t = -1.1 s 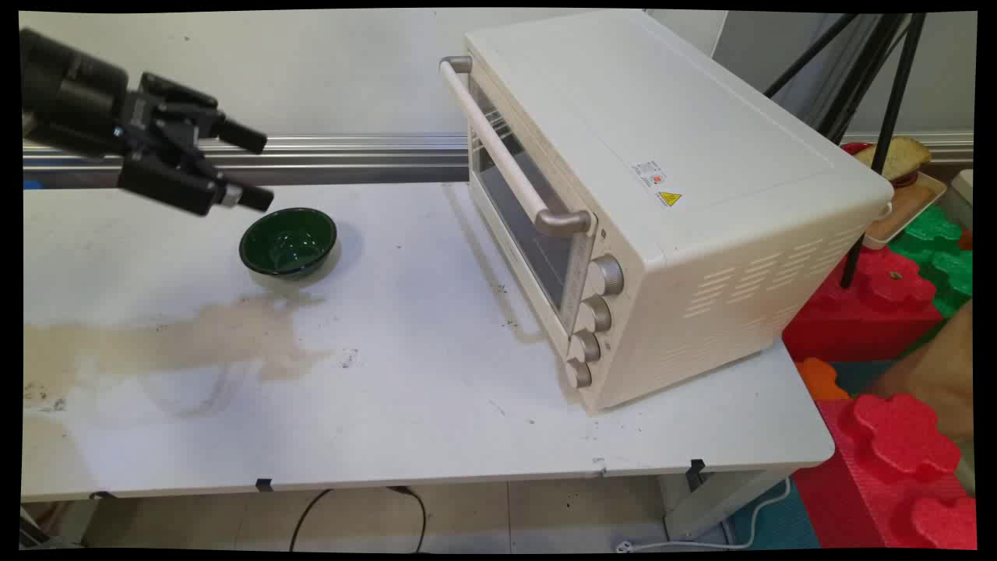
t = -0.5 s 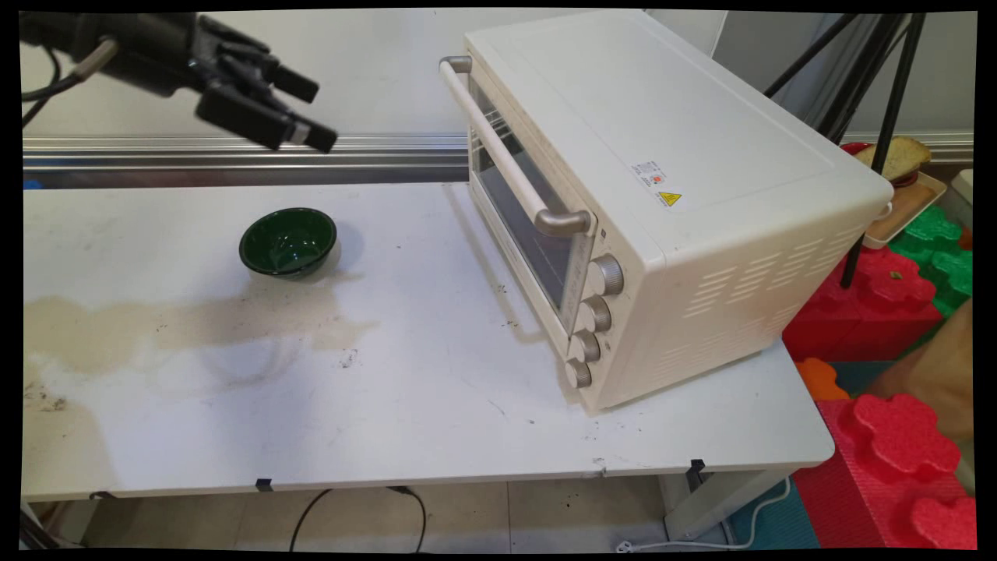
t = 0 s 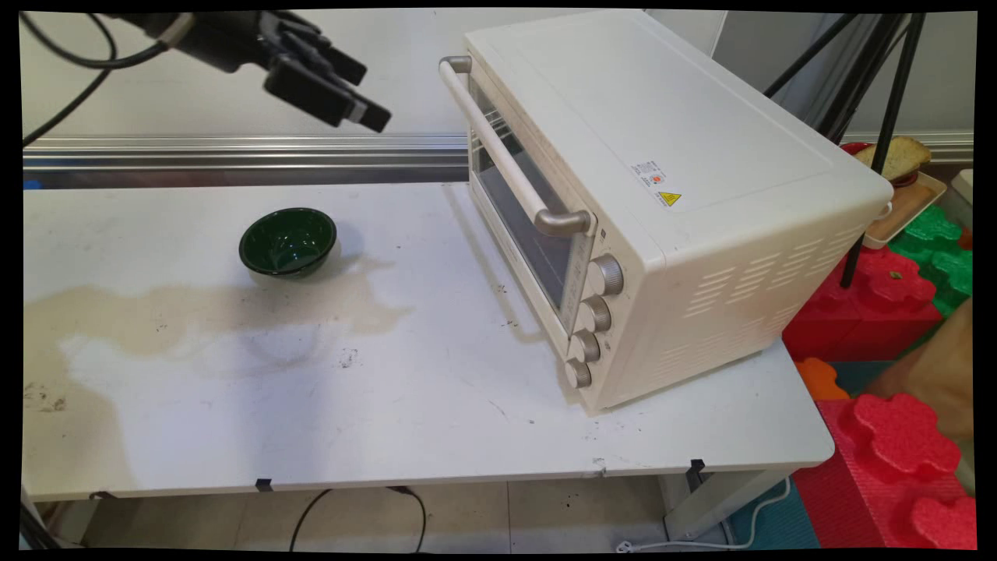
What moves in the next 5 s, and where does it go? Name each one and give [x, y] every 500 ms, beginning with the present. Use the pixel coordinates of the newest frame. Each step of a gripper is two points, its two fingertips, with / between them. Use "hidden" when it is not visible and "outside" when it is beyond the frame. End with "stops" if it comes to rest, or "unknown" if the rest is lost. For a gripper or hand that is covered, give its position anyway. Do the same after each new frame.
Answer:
glass oven door with handle: [519, 195] [519, 195] [519, 195] [519, 195] [519, 195] [516, 196] [512, 197] [506, 199] [492, 205] [474, 214] [456, 226]
black robot gripper: [388, 120]/[363, 73] [435, 117]/[408, 72] [483, 122]/[453, 79] [510, 128]/[480, 90] [517, 127]/[496, 102] [513, 132]/[498, 114] [506, 143]/[492, 125] [495, 154]/[483, 138] [471, 172]/[460, 156] [439, 200]/[430, 185] [413, 234]/[405, 218]

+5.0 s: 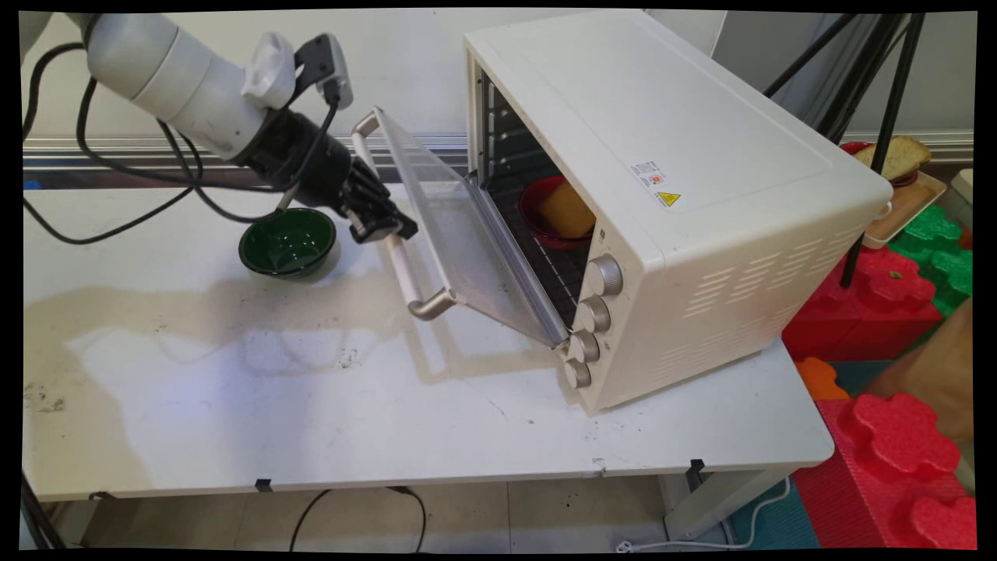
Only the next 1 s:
glass oven door with handle: [456, 226] [446, 238] [439, 253]
black robot gripper: [413, 234]/[405, 218] [397, 261]/[389, 246] [381, 287]/[374, 270]

